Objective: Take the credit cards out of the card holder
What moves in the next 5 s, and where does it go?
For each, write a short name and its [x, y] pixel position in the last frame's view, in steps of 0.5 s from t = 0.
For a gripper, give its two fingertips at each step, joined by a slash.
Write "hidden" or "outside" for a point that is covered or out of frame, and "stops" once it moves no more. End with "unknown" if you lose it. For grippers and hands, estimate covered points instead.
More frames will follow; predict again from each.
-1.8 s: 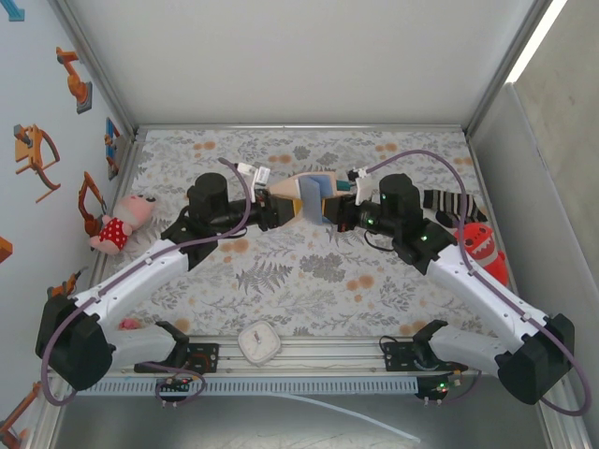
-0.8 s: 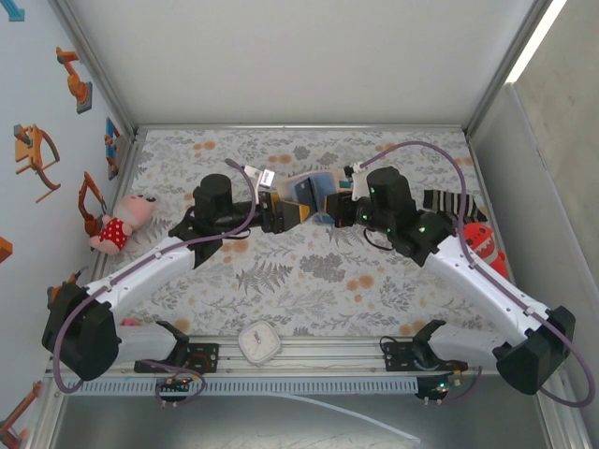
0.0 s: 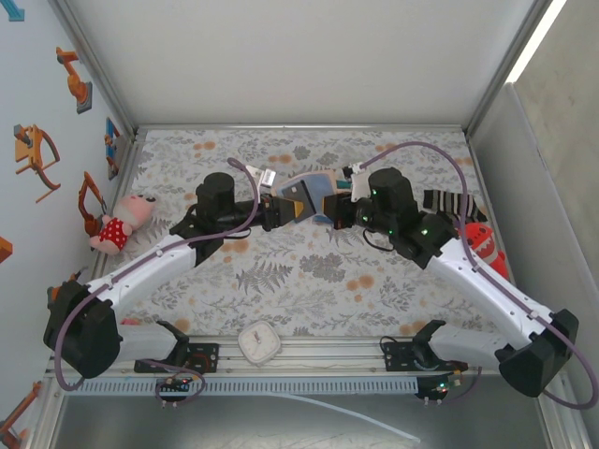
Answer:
beige card holder with blue sleeves: [307, 196] [302, 200] [304, 207] [307, 215] [310, 223] [310, 231] [310, 239] [316, 249] [325, 258] [321, 261] [321, 262]
first black credit card: [299, 201] hidden hidden hidden hidden hidden hidden [307, 251] [315, 258] [311, 261] [312, 262]
robot's left gripper: [299, 202]/[302, 204] [298, 206]/[300, 206] [291, 201]/[294, 201] [286, 208]/[289, 208] [296, 226]/[299, 226] [309, 243]/[312, 243] [298, 240]/[301, 242] [303, 252]/[306, 252] [317, 260]/[320, 260] [313, 263]/[315, 262] [311, 263]/[314, 263]
robot's right gripper: [321, 198]/[322, 198] [316, 199]/[322, 197] [317, 200]/[326, 198] [327, 204]/[342, 202] [345, 200]/[365, 198] [353, 209]/[373, 207] [358, 208]/[376, 207] [358, 212]/[373, 212] [350, 221]/[362, 220] stops

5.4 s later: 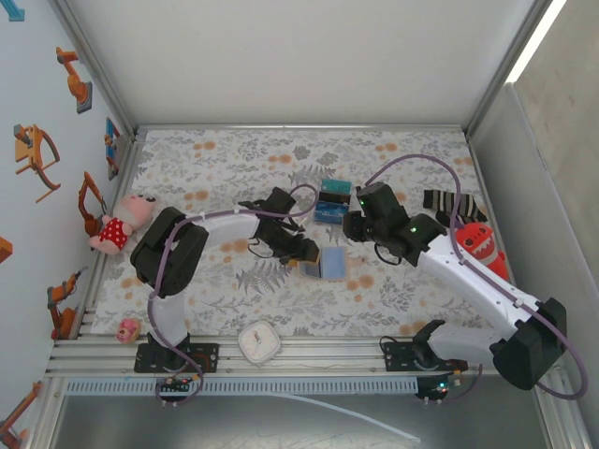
robot's left gripper: [307, 262]/[319, 261] [289, 244]/[306, 244] [292, 255]/[305, 254] [299, 254]/[311, 252] [293, 245]/[305, 245] [296, 252]/[307, 253] [295, 255]/[306, 257] stops
robot's right gripper: [346, 220]/[357, 220] [348, 222]/[359, 222] [345, 234]/[353, 235] [345, 237]/[352, 238] [331, 249]/[334, 250] [324, 256]/[326, 258] [321, 258]/[324, 260] [321, 260]/[323, 262] [319, 260]/[321, 261] stops

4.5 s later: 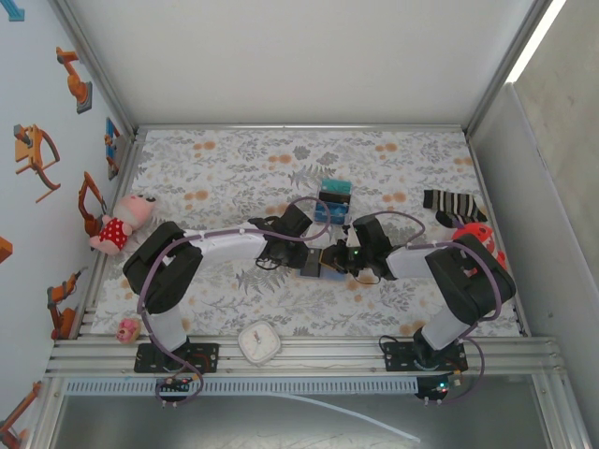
first black credit card: [311, 263] [311, 263] [312, 263] [318, 265] [318, 264] [318, 263] [318, 263] [321, 262] [329, 260] [333, 249] [334, 239]
robot's left gripper: [297, 256]/[304, 258] [296, 256]/[304, 257] [296, 255]/[303, 257] [291, 254]/[304, 257] [292, 249]/[311, 254] [294, 253]/[311, 258] [295, 253]/[310, 258] [294, 253]/[310, 258] [289, 250]/[307, 256] [282, 233]/[311, 242] [260, 222]/[292, 224]
robot's right gripper: [318, 259]/[320, 261] [319, 260]/[319, 260] [323, 262]/[323, 262] [327, 263]/[327, 263] [327, 262]/[327, 262] [326, 259]/[326, 259] [320, 258]/[321, 258] [326, 257]/[326, 257] [331, 255]/[331, 255] [335, 244]/[335, 244] [335, 234]/[335, 234]

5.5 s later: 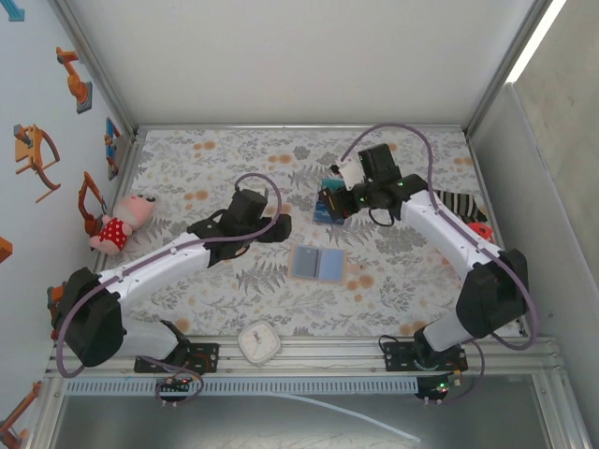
first black credit card: [331, 204] [335, 198] [339, 192] [338, 189] [337, 193] [336, 194] [335, 195] stops
robot's left gripper: [252, 217]/[284, 216] [246, 215]/[278, 212] [248, 214]/[279, 210] [247, 214]/[278, 210] [245, 213]/[276, 207] [244, 212]/[275, 207] [244, 211]/[275, 206] [243, 211]/[274, 205] [243, 211]/[274, 205] [241, 209]/[273, 203] [238, 205]/[269, 198]
robot's right gripper: [331, 198]/[331, 198] [337, 188]/[337, 188] [339, 186]/[339, 186] [337, 183]/[337, 183] [335, 188]/[335, 188] [333, 190]/[333, 190] [331, 192]/[331, 192] [328, 194]/[328, 194] [324, 194]/[324, 194] [324, 193]/[325, 191] [325, 182]/[329, 177]

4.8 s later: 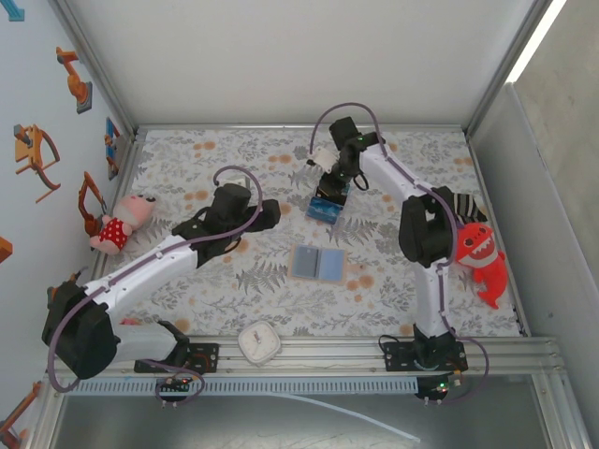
robot's left gripper: [241, 207]/[272, 201] [229, 205]/[260, 197] [216, 209]/[246, 197] [200, 221]/[229, 206] [198, 225]/[227, 210] [198, 227]/[226, 211] [200, 227]/[229, 211] [202, 225]/[231, 211] [205, 223]/[234, 210] [210, 215]/[240, 203] [216, 214]/[248, 205]
robot's right gripper: [323, 187]/[326, 184] [332, 181]/[340, 175] [319, 221]/[329, 216] [302, 256]/[317, 251] [296, 262]/[311, 258] [292, 266]/[306, 262] [292, 267]/[304, 264] [295, 268]/[302, 266] [293, 273]/[297, 272] [298, 270]/[304, 268] [310, 262]/[318, 260]

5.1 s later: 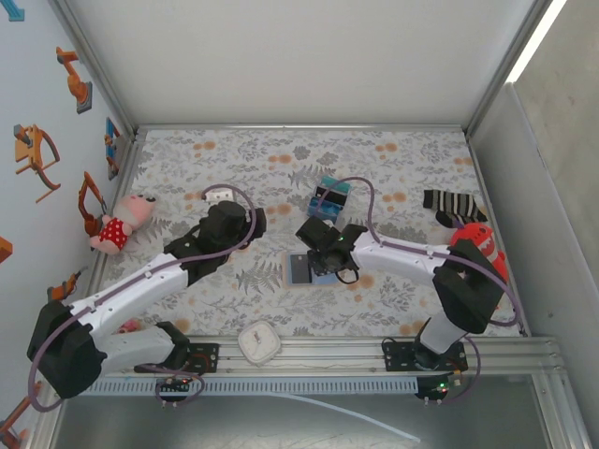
robot's left gripper: [222, 214]/[255, 207] [245, 225]/[278, 226] [260, 244]/[291, 251] [260, 256]/[290, 263] stops
robot's right gripper: [317, 263]/[325, 262] [329, 269]/[337, 269] [334, 257]/[341, 257] [316, 258]/[320, 259] [307, 264]/[309, 264] [309, 269]/[311, 270] [312, 271]/[314, 272] [311, 271]/[313, 272] [311, 272]/[313, 273] [311, 272]/[311, 272] [316, 270]/[316, 270]

